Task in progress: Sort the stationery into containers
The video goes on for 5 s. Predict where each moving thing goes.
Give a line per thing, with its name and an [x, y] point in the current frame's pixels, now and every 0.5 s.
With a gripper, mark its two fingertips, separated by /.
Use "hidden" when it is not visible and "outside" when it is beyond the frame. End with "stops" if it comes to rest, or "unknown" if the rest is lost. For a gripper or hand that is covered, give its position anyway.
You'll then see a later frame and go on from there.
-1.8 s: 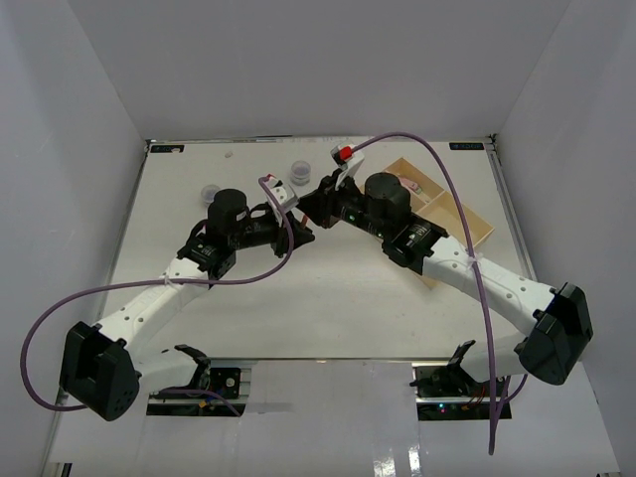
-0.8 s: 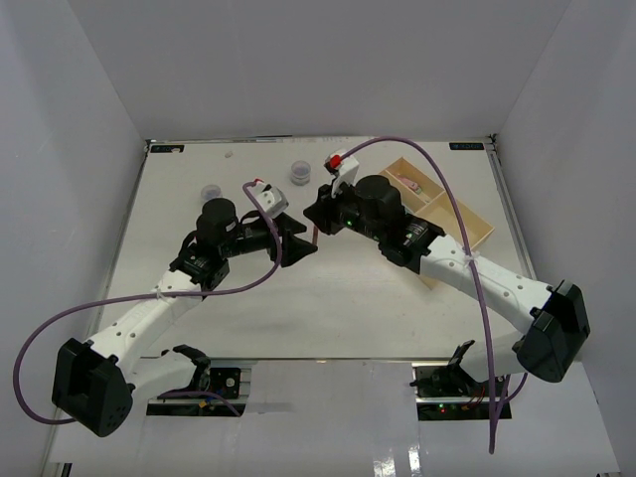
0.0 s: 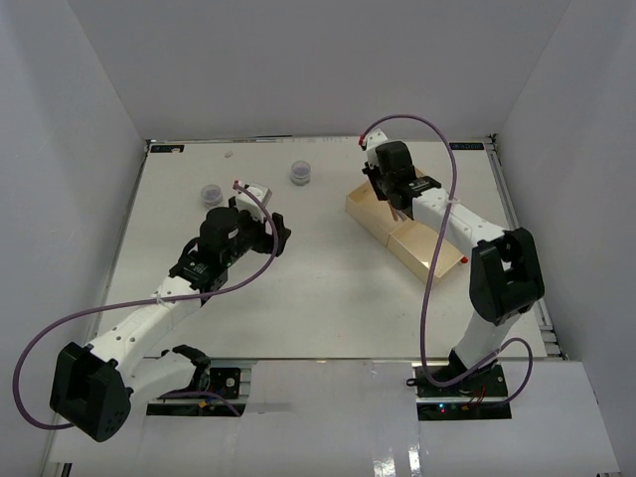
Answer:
clear jar of paper clips: hidden hidden [206, 275] [206, 275] [238, 270] [280, 262] [323, 254] [342, 263] [342, 263] [342, 263] hidden
robot's left gripper: [263, 219]/[290, 230] [253, 217]/[282, 226] [218, 232]/[250, 228] [185, 260]/[215, 246] [190, 273]/[220, 261] [202, 275]/[223, 267] [302, 240]/[324, 243] [326, 254]/[355, 262] [295, 222]/[325, 222] [220, 238]/[250, 230] [217, 234]/[247, 227]
robot's right gripper: [380, 185]/[383, 184] [371, 199]/[389, 188] [380, 187]/[412, 173] [374, 242]/[400, 229] [372, 252]/[396, 237] [372, 253]/[396, 238] [374, 254]/[399, 239] [377, 258]/[403, 245] [361, 261]/[386, 247] [335, 257]/[359, 241] [329, 266]/[352, 250]

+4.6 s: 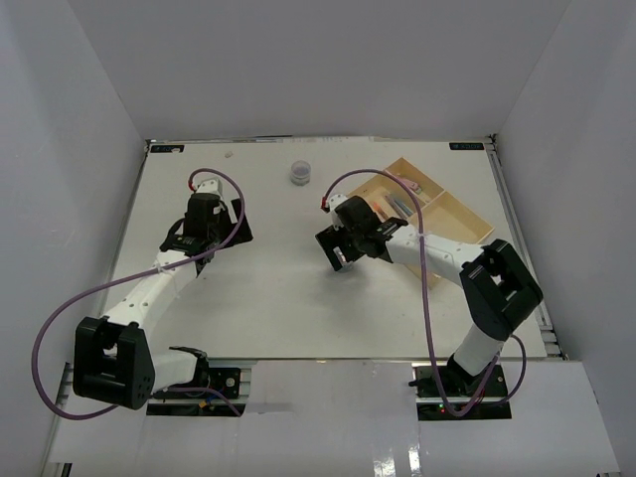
clear jar of paper clips: [342, 263] hidden hidden [440, 223] [441, 222] [443, 219] [444, 219] [444, 219] [444, 219] [444, 219] hidden
robot's left gripper: [217, 236]/[247, 229] [217, 233]/[248, 226] [219, 231]/[249, 225] [220, 230]/[250, 223] [220, 230]/[250, 224] [220, 229]/[250, 223] [221, 230]/[251, 223] [221, 230]/[251, 224] [201, 206]/[229, 194] [199, 200]/[225, 190] [205, 199]/[224, 193]
robot's right gripper: [331, 261]/[356, 244] [334, 265]/[352, 253] [360, 231]/[381, 222] [432, 217]/[455, 218] [433, 220]/[454, 223] [436, 213]/[456, 216] [436, 212]/[459, 215] [436, 200]/[464, 203] [424, 203]/[454, 204] [414, 214]/[442, 212] [411, 217]/[438, 214]

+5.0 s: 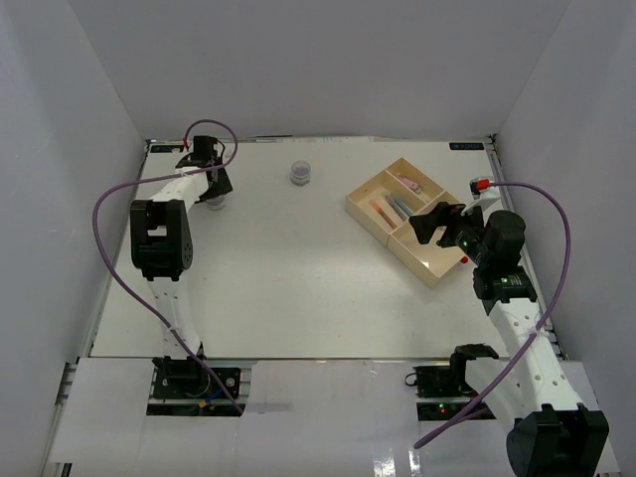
clear jar of paper clips: [216, 199] [283, 211] [334, 264] [335, 265] [335, 265] [335, 265] hidden hidden hidden [428, 228] [428, 227]
robot's left gripper: [204, 199]/[223, 193] [272, 210]/[293, 210] [323, 254]/[346, 262] [313, 242]/[343, 250] [243, 215]/[274, 211] [230, 222]/[260, 216] stops
robot's right gripper: [412, 217]/[438, 214] [404, 222]/[431, 216] [387, 241]/[413, 231] [367, 252]/[392, 237] [331, 266]/[353, 246] [325, 274]/[345, 254] [331, 270]/[347, 257] [400, 210]/[423, 207] [422, 236]/[443, 237] [421, 227]/[442, 229] [419, 218]/[449, 220]

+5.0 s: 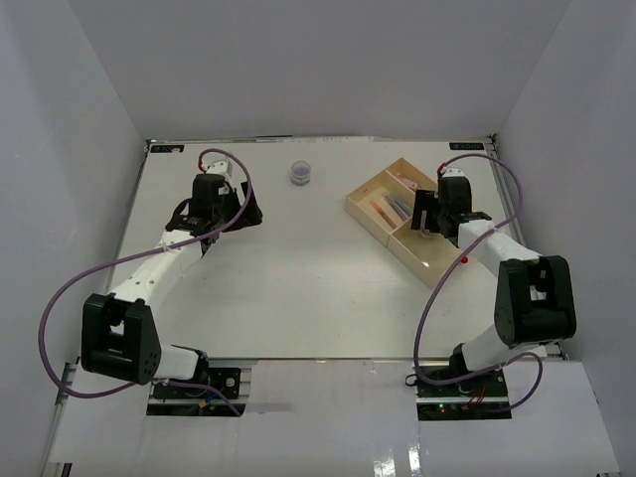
clear jar of paper clips: [300, 173] [300, 173] hidden hidden hidden hidden hidden [331, 265] [331, 265] [330, 267] hidden
robot's left gripper: [230, 219]/[259, 213] [253, 193]/[281, 189] [284, 168]/[310, 175] [287, 165]/[311, 174] [295, 172]/[312, 179] [314, 218]/[333, 226] [320, 253]/[347, 264] [315, 226]/[345, 234] [243, 214]/[272, 210] [229, 224]/[259, 222] [227, 223]/[258, 220]
robot's right gripper: [418, 221]/[447, 223] [422, 199]/[454, 199] [409, 216]/[437, 214] [404, 221]/[431, 217] [404, 221]/[432, 217] [398, 225]/[425, 219] [385, 238]/[412, 228] [369, 256]/[395, 242] [327, 267]/[350, 249] [319, 278]/[342, 259] [330, 270]/[347, 257]

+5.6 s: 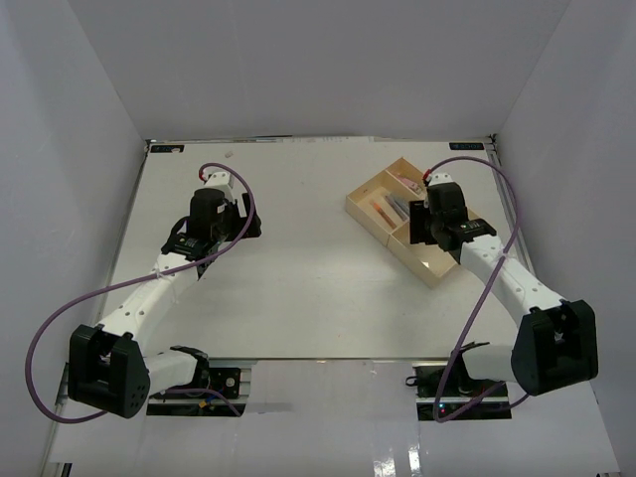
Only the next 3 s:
robot's left gripper: [227, 223]/[258, 220] [227, 223]/[258, 220] [227, 223]/[258, 220] [227, 223]/[258, 220] [220, 205]/[252, 203] [171, 208]/[208, 205] [181, 239]/[215, 233]
robot's right gripper: [414, 233]/[436, 231] [415, 245]/[436, 245] [410, 241]/[431, 241] [404, 233]/[433, 232] [447, 186]/[486, 186] [493, 219]/[538, 223] [491, 236]/[535, 239]

